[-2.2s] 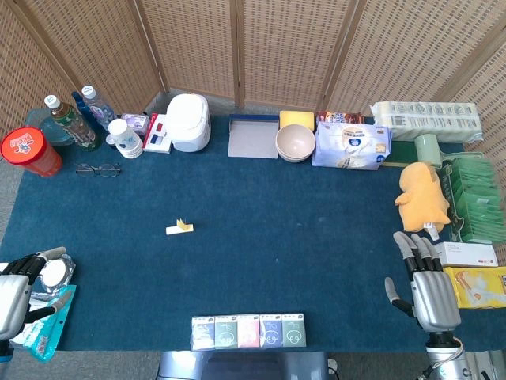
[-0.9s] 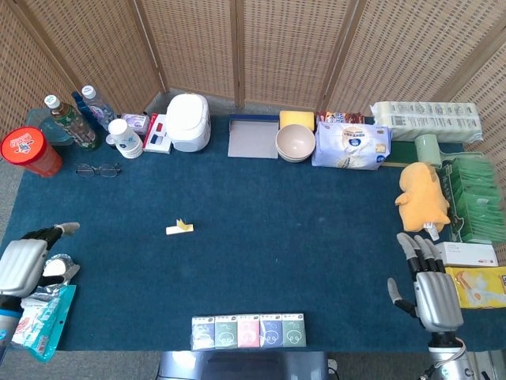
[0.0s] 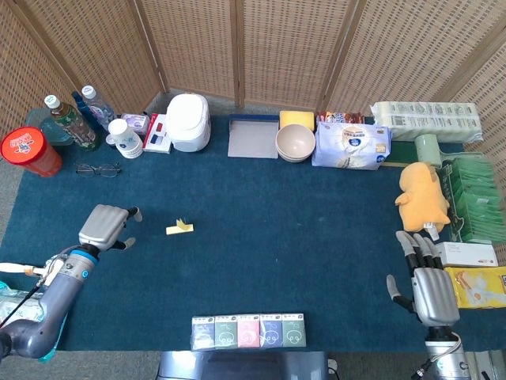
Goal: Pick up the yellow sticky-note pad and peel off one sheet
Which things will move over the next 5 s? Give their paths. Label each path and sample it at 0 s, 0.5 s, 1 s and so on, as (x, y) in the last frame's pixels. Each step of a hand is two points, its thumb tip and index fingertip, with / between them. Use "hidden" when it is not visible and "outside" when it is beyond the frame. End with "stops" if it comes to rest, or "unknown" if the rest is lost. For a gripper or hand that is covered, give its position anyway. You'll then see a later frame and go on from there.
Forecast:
left robot hand: (134, 239)/(140, 220) (152, 237)/(155, 222) (164, 234)/(167, 219) (171, 235)/(173, 222) (173, 235)/(175, 222) (175, 234)/(176, 224) (175, 234)/(175, 225) (174, 230)/(175, 220) (174, 232)/(175, 222) (173, 234)/(174, 225) (170, 229)/(172, 220)
right robot hand: (390, 275)/(398, 232) (389, 276)/(397, 233) (394, 277)/(403, 234) (400, 279)/(411, 236) (402, 280)/(414, 238) (406, 283)/(419, 241) (407, 284)/(420, 242) (408, 285)/(420, 242) (408, 284)/(422, 242) (410, 285)/(424, 242) (404, 280)/(416, 237)

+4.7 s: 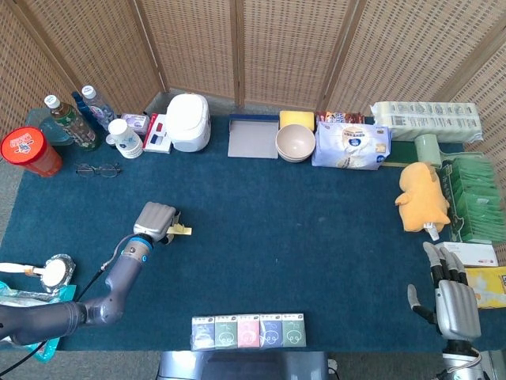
yellow sticky-note pad: (179, 230) (175, 220) (178, 229) (204, 237) (219, 242) (228, 243) (231, 242) (235, 245) stops
yellow sticky-note sheet: (179, 228) (175, 220) (178, 229) (204, 236) (219, 241) (228, 243) (231, 242) (235, 245) (238, 245) stops
left robot hand: (173, 235)/(174, 226) (168, 225)/(170, 216) (171, 230)/(175, 222) (196, 236)/(202, 230) (211, 239)/(217, 234) (220, 239)/(226, 234) (223, 239)/(229, 233) (227, 242)/(233, 236) (230, 242)/(237, 237) stops
right robot hand: (411, 285)/(425, 242) (398, 277)/(410, 234) (368, 264)/(373, 221) (321, 258)/(323, 212) (307, 253)/(305, 214) (295, 252)/(289, 221) (284, 257)/(275, 229) (270, 262)/(260, 232) (260, 265)/(249, 237) (255, 266)/(245, 242) (254, 266)/(244, 245)

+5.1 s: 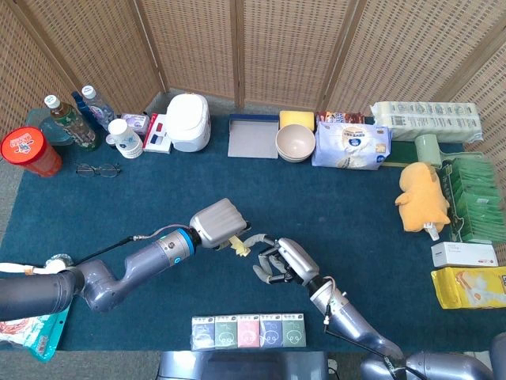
yellow sticky-note pad: (238, 244) (238, 247) (239, 245) (239, 245) (238, 247) (237, 249) (231, 249) (221, 245) (214, 235) (214, 228) (215, 227)
yellow sticky-note sheet: (239, 246) (238, 247) (240, 247) (241, 249) (242, 252) (244, 254) (247, 255) (259, 255) (278, 253) (285, 252) (285, 253)
left robot hand: (231, 241)/(236, 236) (231, 245)/(237, 238) (232, 243)/(238, 237) (231, 243)/(236, 237) (230, 245)/(236, 239) (229, 246)/(235, 240) (224, 247)/(230, 241) (213, 244)/(218, 238) (206, 235)/(210, 228) (203, 229)/(221, 207) (175, 231)/(195, 195)
right robot hand: (254, 266)/(244, 245) (254, 264)/(242, 240) (251, 265)/(241, 245) (251, 265)/(241, 249) (250, 264)/(244, 254) (249, 261)/(249, 257) (251, 259)/(251, 256) (258, 257)/(257, 254) (278, 251)/(276, 249) (300, 243)/(295, 228) (325, 235)/(321, 211)

